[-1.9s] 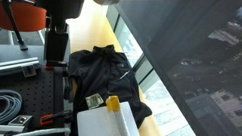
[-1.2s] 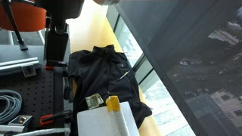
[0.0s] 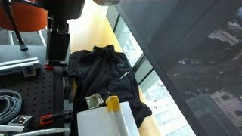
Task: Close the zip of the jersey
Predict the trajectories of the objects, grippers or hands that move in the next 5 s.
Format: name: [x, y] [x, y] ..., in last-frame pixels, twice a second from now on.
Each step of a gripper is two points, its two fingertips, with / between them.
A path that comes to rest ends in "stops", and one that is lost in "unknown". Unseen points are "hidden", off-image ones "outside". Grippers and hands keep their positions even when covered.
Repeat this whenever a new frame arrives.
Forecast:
gripper: [54, 65]/[53, 41] [87, 57]/[79, 40] [97, 63]/[89, 49] [107, 73]/[100, 60] [110, 82]/[104, 70] [112, 85]/[107, 73] [111, 89]/[107, 77] [113, 90]/[108, 77] [112, 94]/[108, 82] [112, 95]/[108, 83] [111, 96]/[107, 84]

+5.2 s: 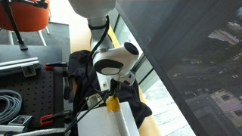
gripper: [111, 96]/[107, 84] [109, 94]/[105, 82] [110, 95]/[106, 83] [111, 96]/[107, 84] [111, 96]/[106, 84] [110, 93]/[105, 82] [109, 92]/[104, 81] [112, 91]/[107, 80] [111, 93]/[106, 82] stops

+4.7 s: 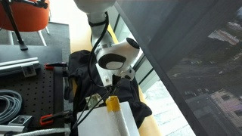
zip pull: [109, 92] [109, 92] [109, 92] [108, 91] [108, 91] [108, 90] [109, 88] [109, 85] [108, 81] [107, 76] [106, 73]
gripper: [111, 93]/[106, 81] [111, 93]/[107, 82] [110, 93]/[105, 83] [108, 91]/[106, 86] [107, 88]/[107, 88] [108, 88]/[108, 87] [110, 86]/[110, 85] [109, 84]/[109, 84] [107, 80]/[107, 79] [106, 74]/[105, 73] [105, 70]/[104, 70]

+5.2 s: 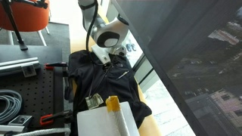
gripper: [104, 70]/[104, 69] [103, 65]/[103, 65] [110, 68]/[105, 63] [112, 74]/[103, 66] [107, 73]/[98, 65] [109, 75]/[100, 67] [110, 75]/[101, 67] [109, 76]/[100, 68] [109, 77]/[102, 71] [108, 77]/[104, 74] [109, 77]/[104, 72]

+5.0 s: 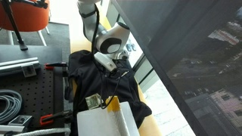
zip pull: [105, 75] [105, 75] [105, 75] [105, 75] [105, 74] [105, 70] [104, 66] [103, 60] [103, 56] [103, 51] [101, 49]
gripper: [109, 77]/[104, 72] [108, 76]/[104, 72] [107, 76]/[106, 75] [107, 76]/[106, 75] [107, 73]/[106, 73] [105, 71]/[105, 70] [105, 66]/[104, 66] [103, 61]/[102, 60] [103, 56]/[102, 56] [102, 50]/[102, 50] [100, 47]/[99, 47]

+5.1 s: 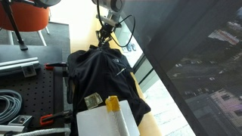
black jacket: [105, 85] [105, 85] [104, 83] [103, 82] stops
zip pull: [101, 48] [98, 47] [93, 43] [90, 41] [87, 39] [84, 41] [84, 47] stops
pen: [120, 72] [119, 71] [116, 69] [115, 68] [113, 67] stops
gripper: [100, 47]/[99, 47] [97, 45]/[97, 45] [93, 42]/[92, 41] [90, 40]/[89, 40] [87, 38]/[86, 37] [83, 34]/[82, 33] [81, 28]/[77, 24] [83, 27]/[75, 21] stops

